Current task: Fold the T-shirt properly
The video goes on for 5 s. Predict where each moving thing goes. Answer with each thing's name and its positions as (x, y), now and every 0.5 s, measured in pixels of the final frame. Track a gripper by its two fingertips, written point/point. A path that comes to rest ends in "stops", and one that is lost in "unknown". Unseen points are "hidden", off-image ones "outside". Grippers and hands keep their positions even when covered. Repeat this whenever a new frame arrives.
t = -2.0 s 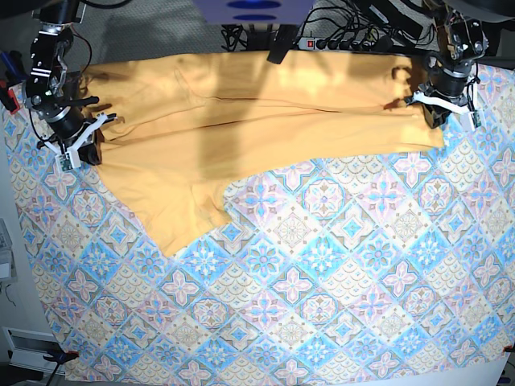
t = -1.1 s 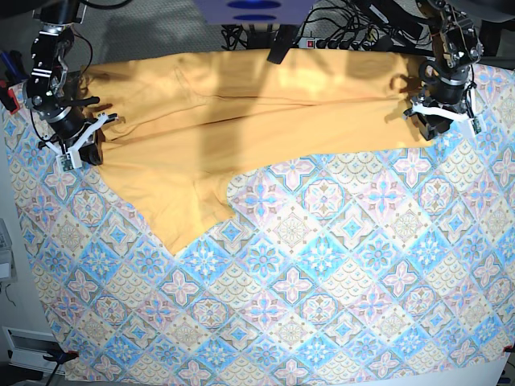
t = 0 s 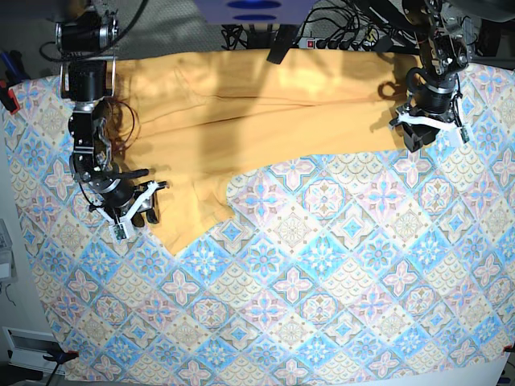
yellow T-shirt: (245, 125) (247, 124) (248, 123) (247, 118) (246, 111) (247, 108) stops
robot's left gripper: (413, 138)/(401, 142) (413, 138)/(401, 142) (413, 138)/(401, 142) (413, 138)/(401, 143) (413, 142)/(401, 147) (411, 135)/(399, 140) (413, 134)/(400, 139) (442, 104)/(431, 111) (431, 111)/(419, 115) (441, 102)/(411, 107) (423, 103)/(393, 106)
robot's right gripper: (156, 211)/(143, 214) (151, 209)/(139, 210) (156, 204)/(156, 204) (118, 192)/(118, 192) (109, 142)/(108, 143) (87, 125)/(86, 125) (106, 135)/(95, 138) (188, 118)/(178, 125) (208, 107)/(198, 115) stops

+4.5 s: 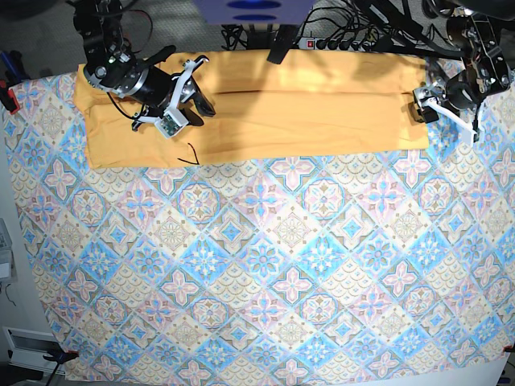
yellow T-shirt: (248, 107) (248, 107) (248, 107) (246, 108) (231, 109) (209, 110) (205, 110) (200, 109) stops
robot's left gripper: (441, 102)/(411, 107) (423, 103)/(393, 106) (421, 105)/(395, 108) (398, 102)/(392, 103) (372, 126)/(369, 126) (285, 129)/(282, 128) (265, 126)/(262, 125) (261, 123)/(254, 119) (268, 128)/(252, 115) (297, 114)/(287, 108) (334, 102)/(314, 97)
robot's right gripper: (208, 106)/(199, 114) (208, 106)/(199, 114) (208, 106)/(199, 114) (208, 106)/(199, 114) (207, 107)/(197, 115) (191, 113)/(181, 121) (182, 118)/(172, 126) (182, 119)/(172, 127) (182, 120)/(172, 127) (161, 132)/(151, 139) (162, 132)/(152, 139)

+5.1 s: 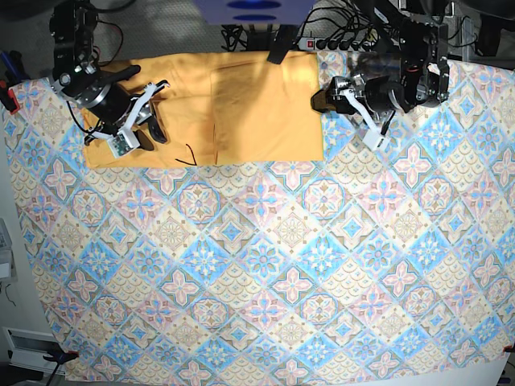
yellow T-shirt: (200, 109) (214, 112) (229, 115) (242, 116) (245, 116) (245, 116) (245, 116) (245, 116) (245, 116) (245, 116) (245, 126)
robot's left gripper: (336, 100)/(314, 95) (300, 102)/(278, 94) (297, 95)/(294, 94) (333, 101)/(330, 100) (339, 103)/(336, 102) (338, 103)/(335, 103) (338, 103)/(335, 103) (338, 104)/(335, 103) (338, 104)/(335, 103) (338, 104)/(335, 103) (329, 106)/(326, 106)
robot's right gripper: (162, 132)/(152, 139) (162, 132)/(151, 139) (148, 135)/(137, 141) (121, 121)/(107, 126) (131, 124)/(108, 129) (152, 116)/(128, 124) (148, 117)/(127, 120) (148, 117)/(128, 118) (158, 120)/(138, 123) (153, 113)/(150, 113) (163, 135)/(161, 136)

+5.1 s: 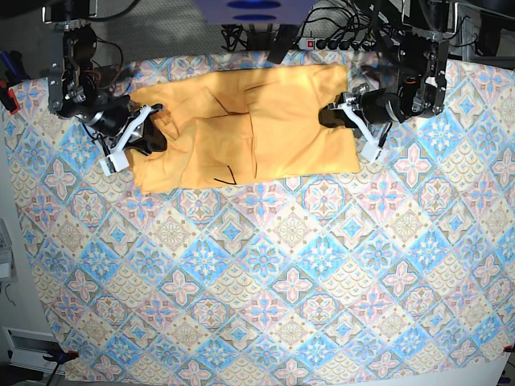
yellow T-shirt: (245, 129) (232, 143) (248, 141) (254, 140) (257, 140) stops
robot's left gripper: (324, 111)/(321, 110) (294, 122)/(291, 121) (286, 124)/(282, 122) (286, 123)/(283, 122) (290, 124)/(287, 122) (292, 124)/(289, 122) (293, 127)/(290, 126) (306, 132)/(284, 124) (346, 130)/(318, 119) (303, 97)/(277, 81) (305, 90)/(278, 71)
robot's right gripper: (164, 138)/(162, 139) (177, 157)/(175, 158) (248, 143)/(246, 145) (280, 143)/(273, 153) (256, 163)/(243, 176) (204, 141)/(199, 145) (267, 98)/(264, 103) (249, 123)/(245, 128) (249, 132)/(245, 137) (242, 148)/(238, 153) (241, 149)/(236, 154)

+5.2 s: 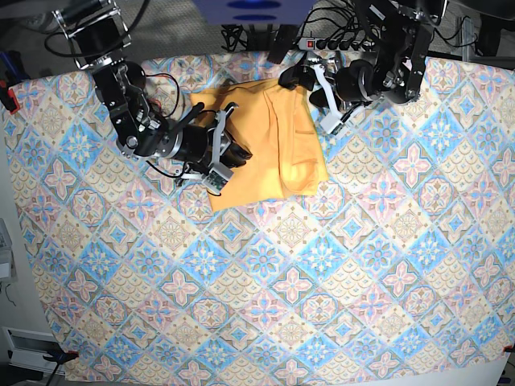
robot's left gripper: (314, 89)/(288, 71) (333, 97)/(306, 83) (345, 90)/(317, 76) (334, 92)/(306, 76) (293, 68)/(293, 67) (309, 70)/(309, 70) (331, 79)/(308, 65) (327, 67)/(301, 50) (292, 39)/(290, 38) (290, 69)/(288, 68) (300, 92)/(298, 90)
robot's right gripper: (241, 148)/(237, 153) (277, 106)/(274, 112) (284, 125)/(281, 131) (260, 157)/(256, 162) (227, 202)/(225, 203) (218, 206)/(216, 207) (213, 204)/(212, 206) (213, 204)/(211, 205) (213, 204)/(211, 206) (211, 188)/(209, 189) (205, 159)/(204, 161)

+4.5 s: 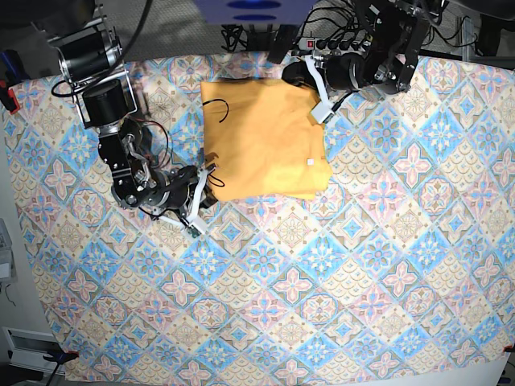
yellow T-shirt: (265, 138) (258, 147) (250, 160) (249, 168) (249, 169) (250, 169) (249, 174) (231, 192) (198, 205) (176, 214) (173, 216)
robot's left gripper: (289, 68)/(287, 67) (299, 88)/(297, 87) (305, 146)/(303, 144) (306, 166)/(303, 165) (330, 163)/(328, 162) (355, 111)/(352, 110) (349, 107)/(346, 106) (349, 108)/(346, 107) (351, 108)/(348, 107) (351, 108)/(348, 107) (352, 115)/(349, 114)
robot's right gripper: (211, 193)/(209, 194) (208, 161)/(206, 162) (181, 128)/(180, 130) (200, 122)/(199, 124) (254, 123)/(254, 126) (274, 138)/(273, 141) (278, 139)/(277, 141) (246, 185)/(245, 186) (199, 214)/(198, 215) (215, 211)/(214, 213) (236, 172)/(235, 174)

